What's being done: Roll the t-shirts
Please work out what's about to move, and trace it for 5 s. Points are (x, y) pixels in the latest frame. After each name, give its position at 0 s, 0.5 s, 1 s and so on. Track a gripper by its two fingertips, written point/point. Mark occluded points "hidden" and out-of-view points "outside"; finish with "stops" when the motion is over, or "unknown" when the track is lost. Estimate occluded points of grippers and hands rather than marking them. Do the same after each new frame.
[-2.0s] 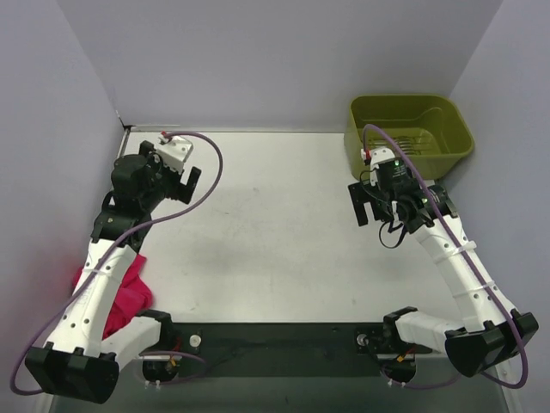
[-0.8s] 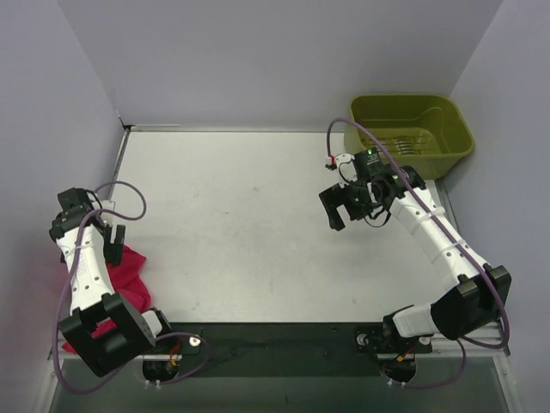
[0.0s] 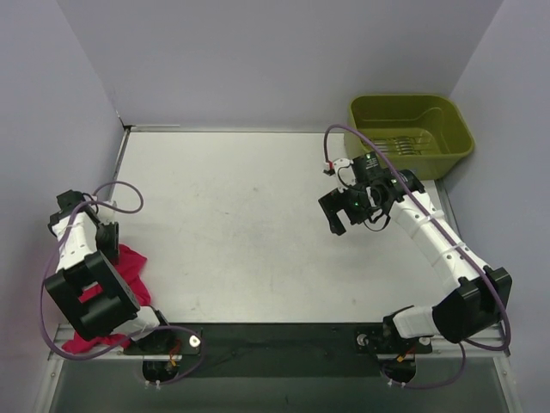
red t-shirt: (110, 298) (110, 298) (110, 298) (111, 295) (144, 234) (232, 200) (236, 199) stops
robot's left gripper: (108, 263)/(118, 262) (96, 257)/(111, 256) (100, 256)/(116, 255) (115, 257)/(115, 257) (211, 130)/(211, 130) (250, 155)/(264, 169) (169, 205)/(189, 210) (135, 212)/(155, 209) (141, 221)/(158, 215) (142, 221)/(159, 215) (137, 218)/(154, 211)
robot's right gripper: (332, 231)/(358, 213) (334, 236)/(360, 218) (335, 236)/(361, 218) (335, 236)/(361, 217) (351, 181)/(382, 170) (342, 187)/(371, 175) (307, 204)/(323, 179) (237, 230)/(241, 201) (232, 222)/(236, 195) (228, 239)/(227, 215) (225, 222)/(226, 219)

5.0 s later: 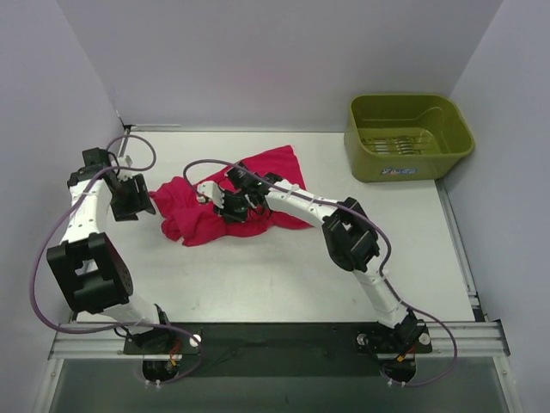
red t-shirt: (237, 199) (234, 210) (277, 253) (313, 267) (318, 263) (318, 260) (317, 253) (317, 240) stops
robot's left gripper: (137, 218)/(154, 212) (132, 204)/(149, 199) (130, 180)/(148, 177) (140, 192)/(157, 188) (167, 219)/(183, 216) (160, 218)/(177, 215) (159, 219)/(176, 216) (160, 214)/(176, 210) (156, 214)/(173, 211) (145, 218)/(162, 214) (146, 223)/(163, 218)
robot's right gripper: (225, 223)/(225, 221) (223, 165)/(224, 160) (306, 156)/(308, 153) (331, 207)/(345, 189) (287, 259)/(289, 239) (278, 273)/(277, 256) (272, 247)/(272, 244) (298, 200)/(302, 186) (253, 204)/(257, 192) (252, 225)/(254, 214) (251, 226)/(252, 215)

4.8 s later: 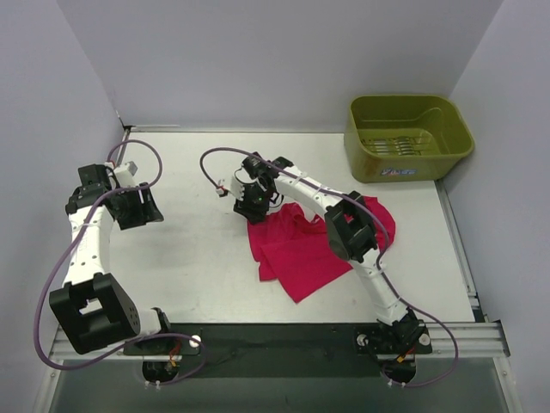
red t-shirt: (317, 240) (317, 240) (316, 239) (303, 221) (293, 201) (298, 186) (311, 211) (317, 216) (315, 216) (291, 213) (269, 189)
robot's left gripper: (145, 222)/(162, 217) (147, 225)/(163, 220) (149, 225)/(166, 220) (210, 221)/(225, 226) (220, 209)/(236, 212) (227, 214)/(242, 215) (224, 198)/(239, 198) (254, 193)/(267, 195) (270, 207)/(273, 208) (215, 214)/(215, 214) (170, 162)/(170, 162)
robot's right gripper: (251, 224)/(252, 214) (249, 224)/(249, 218) (251, 210)/(251, 208) (282, 92)/(284, 88) (309, 129)/(311, 127) (322, 57)/(326, 55) (361, 154)/(364, 152) (392, 185)/(395, 184) (383, 182)/(386, 181) (364, 175)/(367, 174) (379, 109)/(383, 108)

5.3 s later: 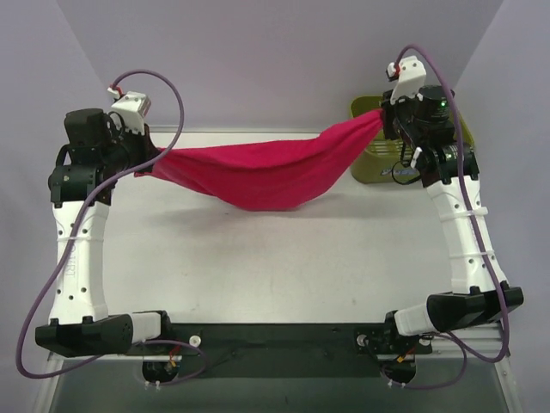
red t-shirt: (266, 169) (274, 208) (278, 242) (278, 250) (278, 250) (278, 250) (278, 250) (275, 253) stops
robot's left gripper: (159, 152)/(159, 152) (175, 212)/(189, 218) (177, 220)/(195, 218) (160, 247)/(173, 248) (153, 263)/(166, 265) (151, 257)/(165, 259) (155, 250)/(169, 252) (161, 241)/(174, 243) (161, 236)/(174, 238) (155, 244)/(168, 246) (154, 242)/(168, 244)
robot's right gripper: (383, 113)/(387, 112) (383, 201)/(386, 199) (355, 209)/(371, 193) (306, 189)/(319, 178) (296, 182)/(309, 171) (299, 194)/(305, 188) (304, 200)/(305, 198) (317, 254)/(320, 243) (318, 207)/(330, 205) (306, 212)/(318, 215) (294, 196)/(296, 196)

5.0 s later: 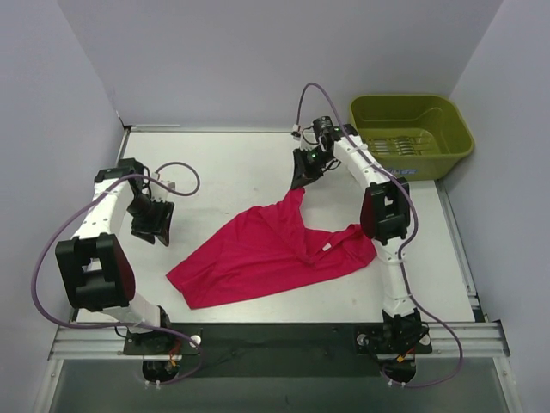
red t-shirt: (272, 254) (272, 253) (272, 253) (272, 253) (272, 253) (272, 253) (274, 251) (279, 245) (284, 239) (288, 235) (287, 235)
robot's left gripper: (154, 242)/(168, 244) (157, 242)/(170, 243) (157, 242)/(171, 243) (158, 243)/(171, 244) (158, 243)/(171, 244) (158, 243)/(171, 244) (157, 244)/(170, 245) (159, 240)/(173, 240) (165, 252)/(182, 252) (174, 235)/(190, 235) (185, 231)/(185, 231)
robot's right gripper: (293, 189)/(295, 189) (295, 171)/(308, 168) (311, 178)/(321, 183) (313, 193)/(323, 198) (309, 194)/(318, 199) (303, 195)/(311, 200) (306, 187)/(309, 189) (303, 161)/(305, 161) (311, 130)/(313, 129) (308, 146)/(310, 145) (310, 150)/(312, 149)

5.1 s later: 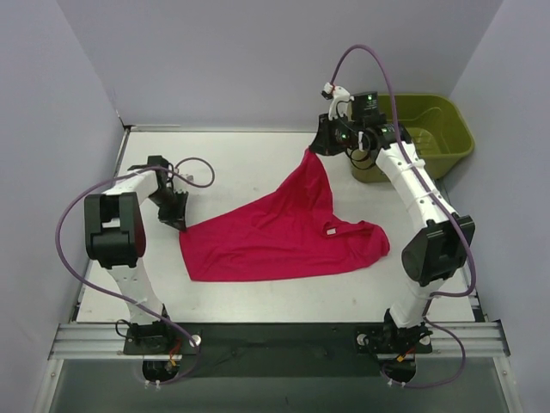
red t-shirt: (287, 235) (268, 170) (254, 157) (260, 183) (261, 194) (259, 197) (254, 193) (249, 185) (245, 196) (245, 244) (245, 244)
robot's left gripper: (185, 231)/(185, 231) (153, 137)/(153, 137) (114, 128)/(114, 128) (77, 121)/(77, 121) (45, 129)/(45, 129) (130, 121)/(130, 121) (135, 82)/(135, 82) (130, 105)/(130, 105) (164, 229)/(164, 229) (168, 272)/(168, 272) (161, 281)/(161, 281)
robot's right gripper: (311, 149)/(313, 148) (337, 99)/(340, 97) (384, 74)/(389, 72) (424, 110)/(429, 106) (462, 136)/(469, 132) (372, 91)/(376, 88) (351, 49)/(354, 46) (342, 92)/(345, 89) (328, 226)/(329, 223) (331, 265)/(332, 262) (332, 265)/(333, 262)

